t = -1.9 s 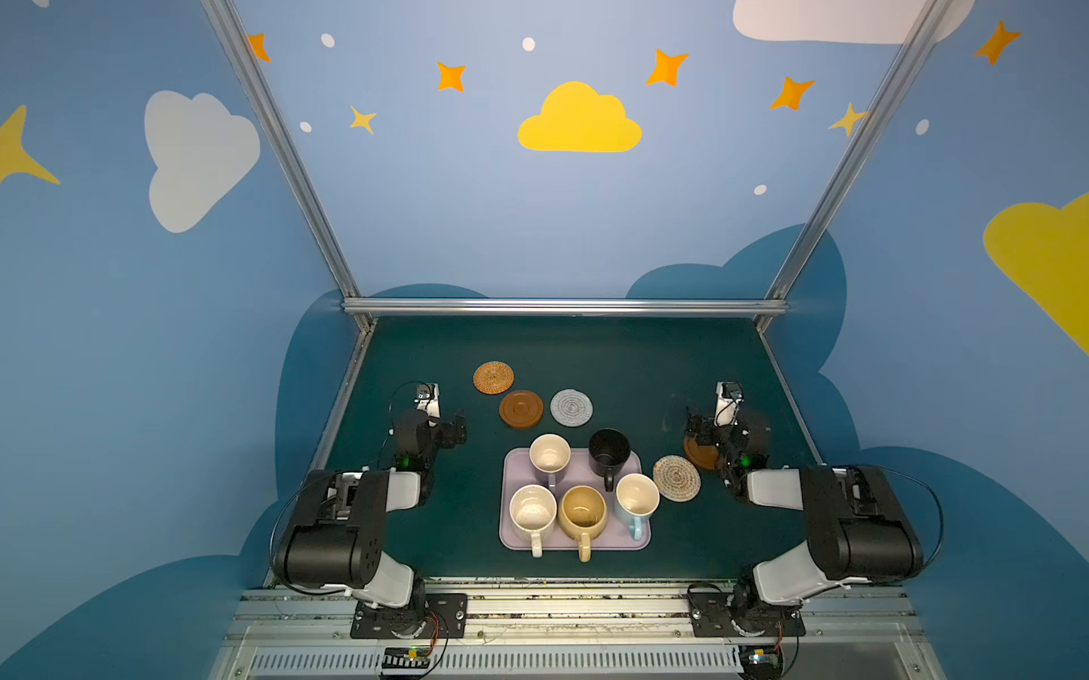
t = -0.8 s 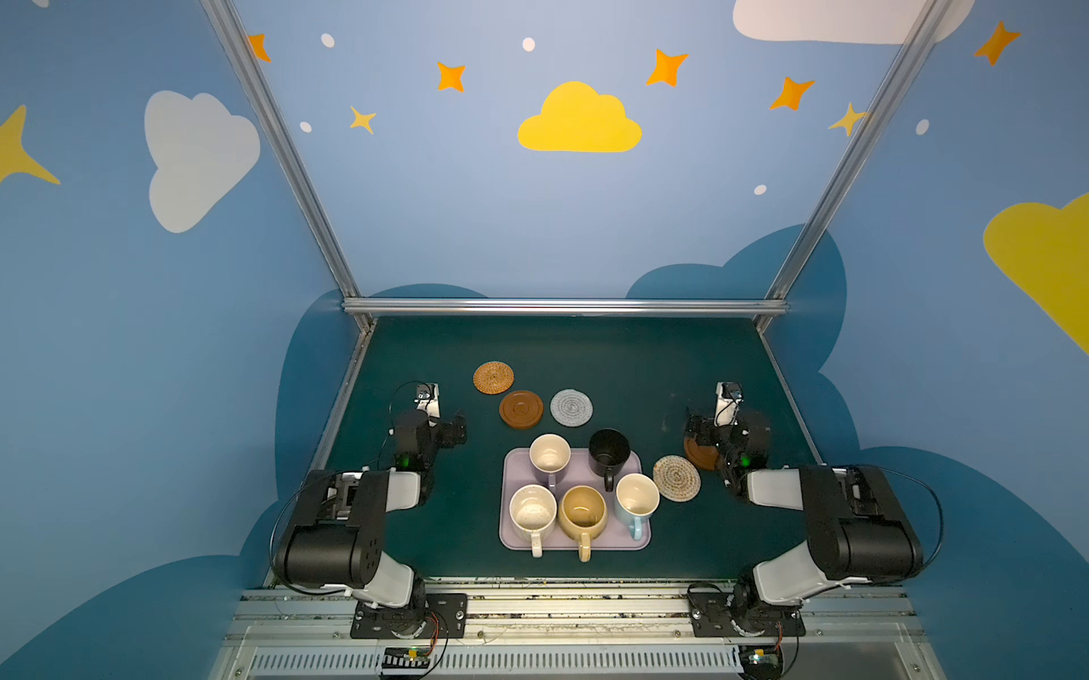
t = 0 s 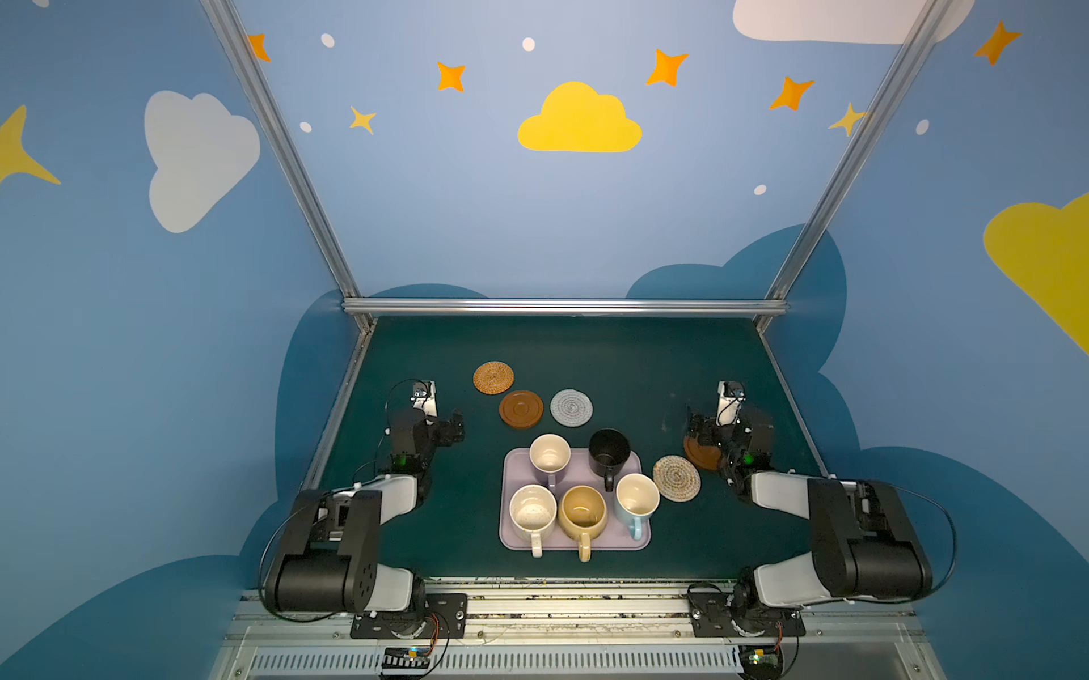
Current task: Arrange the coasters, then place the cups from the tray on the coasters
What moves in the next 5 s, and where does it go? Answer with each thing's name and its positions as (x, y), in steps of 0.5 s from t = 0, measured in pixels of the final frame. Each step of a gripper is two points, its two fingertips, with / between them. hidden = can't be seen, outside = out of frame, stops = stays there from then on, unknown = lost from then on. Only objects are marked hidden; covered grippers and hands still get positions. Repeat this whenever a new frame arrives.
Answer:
tan woven coaster: (493, 377) (493, 377) (493, 377) (493, 377) (493, 377) (493, 377) (491, 379) (481, 392) (476, 403) stops
left gripper: (463, 433)/(461, 418) (458, 411)/(449, 393) (468, 371)/(459, 350) (485, 368)/(481, 350) (496, 369)/(493, 356) (496, 377)/(498, 365) (494, 382)/(497, 370) (485, 394)/(488, 382) (479, 404)/(482, 393) stops
right gripper: (689, 432)/(691, 415) (698, 408)/(703, 389) (679, 377)/(684, 357) (631, 367)/(633, 348) (597, 368)/(598, 351) (589, 370)/(591, 353) (587, 371)/(589, 354) (575, 377)/(575, 360) (563, 380)/(560, 363) stops

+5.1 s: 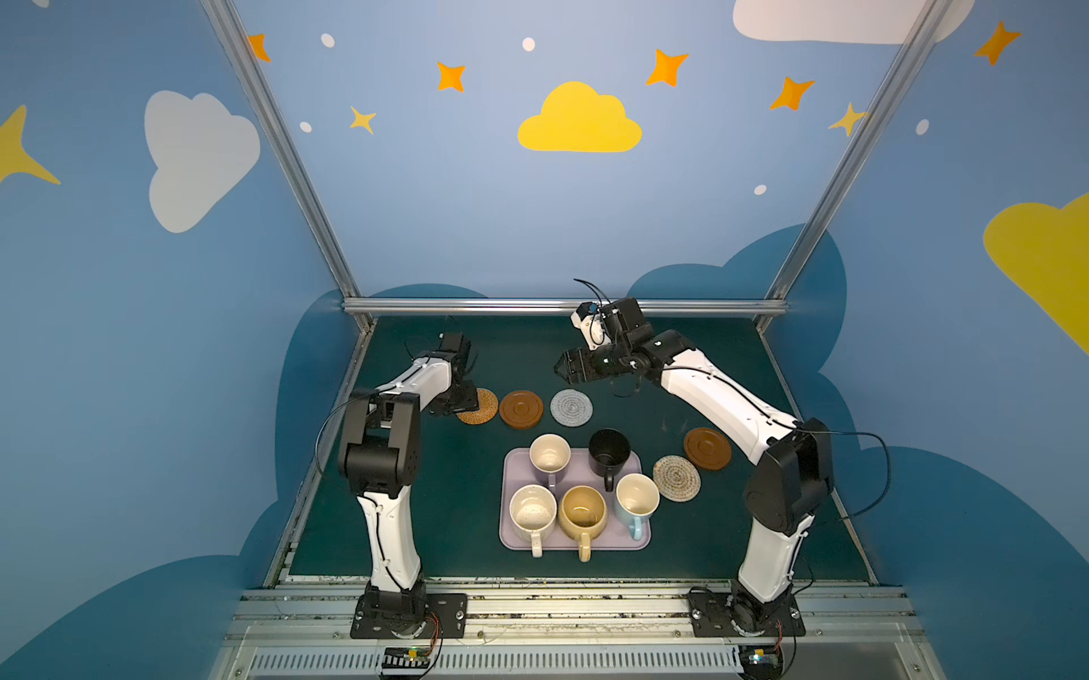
left gripper: (471, 410)/(475, 396) (471, 411)/(473, 398) (482, 391)/(480, 376) (521, 389)/(517, 371) (516, 410)/(517, 394) (517, 420)/(519, 406) (521, 422)/(524, 408) (529, 409)/(531, 394) (538, 394)/(537, 377) (554, 394)/(556, 378) (568, 404)/(573, 389)
right gripper: (558, 377)/(555, 360) (558, 377)/(555, 360) (565, 381)/(563, 362) (582, 372)/(582, 355) (575, 388)/(575, 371) (575, 389)/(575, 372) (575, 389)/(575, 372) (581, 389)/(581, 372) (587, 389)/(587, 372) (604, 390)/(605, 373) (619, 391)/(621, 374)

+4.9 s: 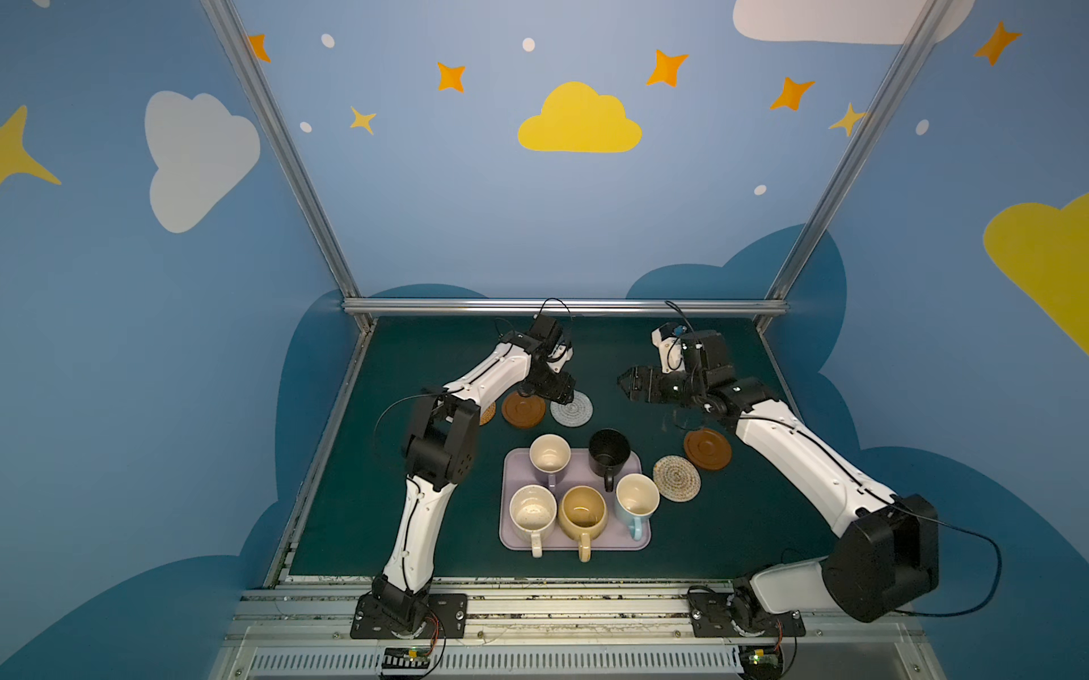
left gripper: (568, 403)/(573, 388) (567, 408)/(573, 394) (568, 410)/(575, 396) (573, 407)/(580, 394) (579, 393)/(585, 376) (585, 371)/(590, 348) (596, 393)/(600, 373) (606, 426)/(612, 406) (609, 442)/(616, 423) (621, 462)/(631, 442) (618, 461)/(628, 440)
right gripper: (619, 391)/(621, 374) (619, 391)/(621, 374) (619, 393)/(621, 376) (621, 393)/(622, 376) (635, 398)/(637, 380) (659, 406)/(660, 386) (666, 447)/(668, 427) (670, 482)/(672, 462) stops

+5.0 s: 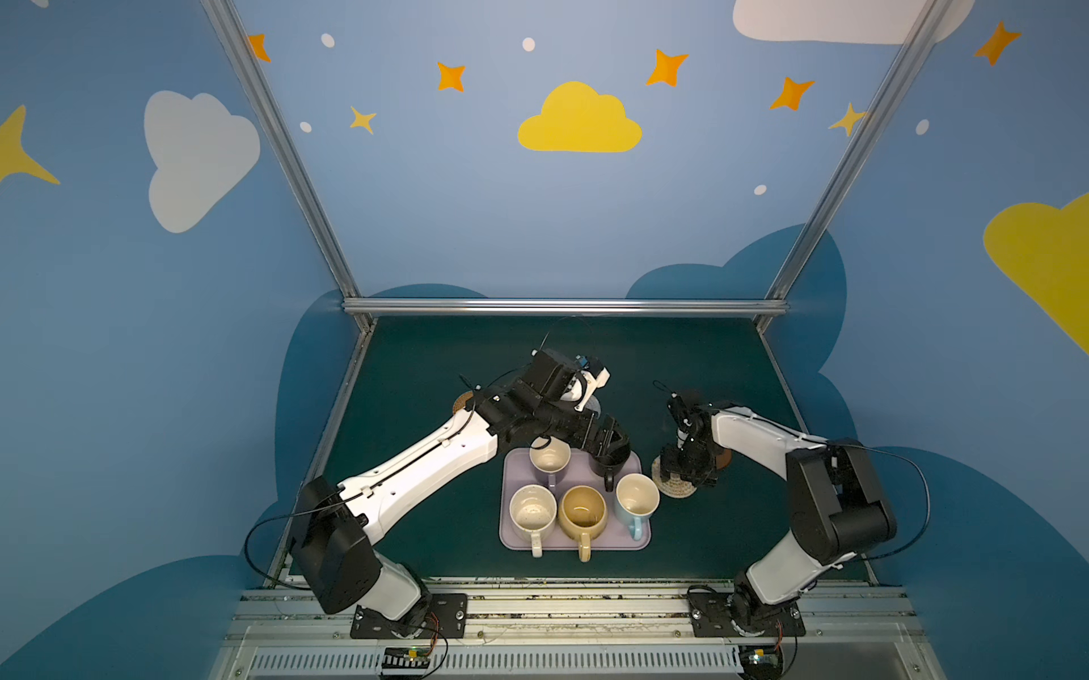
cream speckled woven coaster: (674, 474) (668, 465) (665, 461) (665, 461) (665, 461) (660, 450) (648, 428) (645, 422) (642, 415) stops
left gripper: (618, 461)/(628, 440) (609, 447)/(617, 427) (604, 442)/(611, 422) (602, 441)/(608, 420) (601, 440)/(607, 420) (599, 439)/(606, 418) (601, 425)/(607, 405) (599, 417)/(605, 397) (598, 409)/(604, 390) stops
right gripper: (664, 479)/(664, 462) (654, 449)/(653, 433) (655, 435)/(653, 418) (658, 456)/(656, 440) (657, 469)/(657, 454) (653, 459)/(653, 444) (643, 435)/(643, 420) (641, 428)/(641, 413) (638, 421)/(638, 407) stops

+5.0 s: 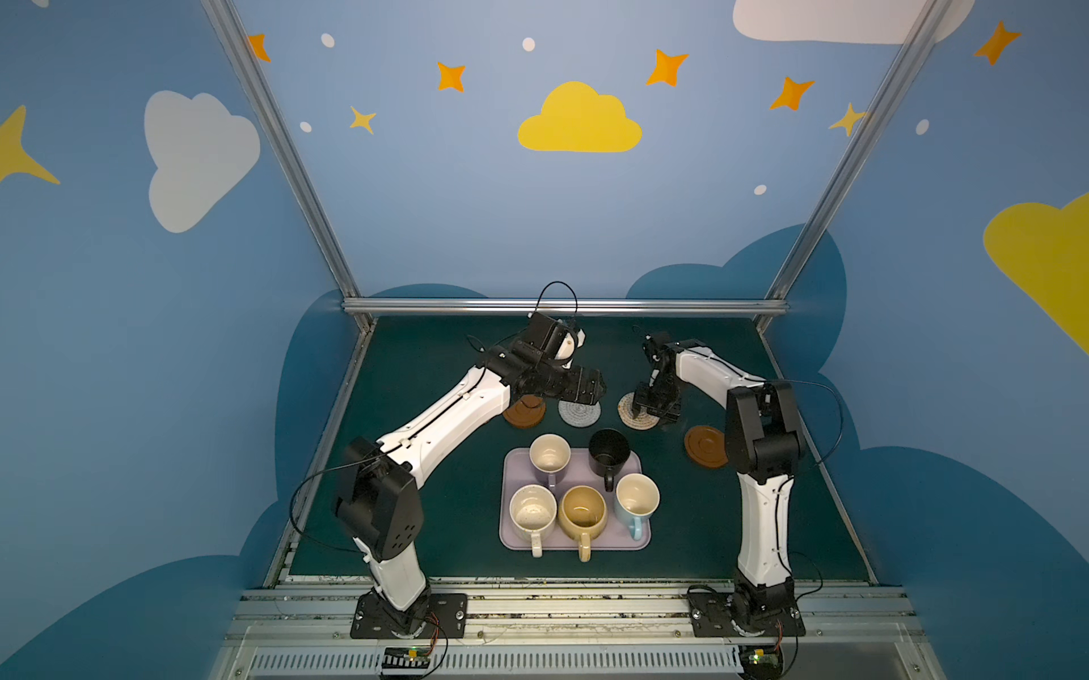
brown wooden coaster: (708, 447) (708, 447) (708, 447) (708, 447) (708, 447) (708, 447) (708, 447) (708, 447) (699, 438) (692, 427) (688, 417)
left gripper: (599, 401)/(604, 382) (599, 401)/(604, 382) (596, 406)/(601, 388) (602, 401)/(607, 381) (655, 420)/(665, 399) (666, 435)/(677, 415) (670, 437)/(680, 417) (666, 438)/(677, 418) (655, 430)/(664, 409) (645, 423)/(652, 403) (643, 423)/(649, 403)
right gripper: (635, 415)/(635, 401) (630, 410)/(630, 396) (623, 406)/(623, 391) (655, 384)/(655, 365) (708, 416)/(713, 399) (709, 432)/(714, 416) (710, 442)/(713, 427) (708, 448)/(710, 432) (702, 438)/(704, 424) (698, 425)/(699, 411) (693, 413)/(695, 400)

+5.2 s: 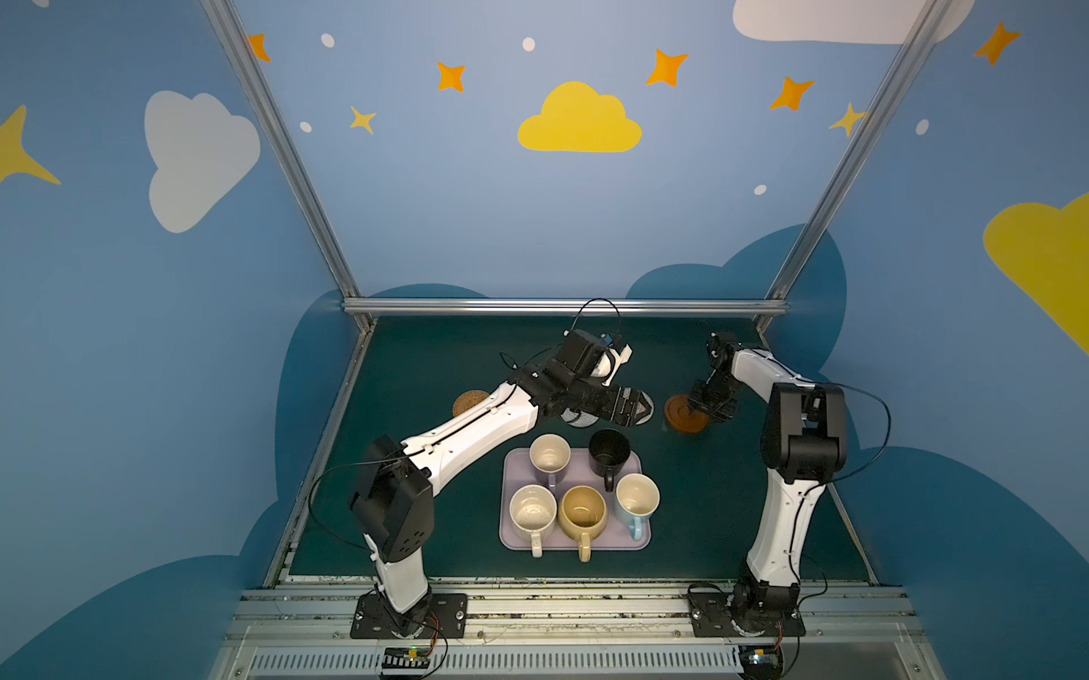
left gripper: (642, 423)/(648, 403) (640, 423)/(647, 403) (636, 423)/(643, 402) (618, 419)/(623, 398) (586, 438)/(590, 415) (563, 470)/(570, 448) (554, 481)/(563, 463) (551, 486)/(563, 472) (549, 488)/(562, 480) stops
right gripper: (691, 408)/(692, 394) (685, 405)/(687, 391) (682, 400)/(685, 386) (690, 382)/(694, 364) (666, 391)/(670, 371) (615, 421)/(615, 400) (604, 452)/(604, 433) stops

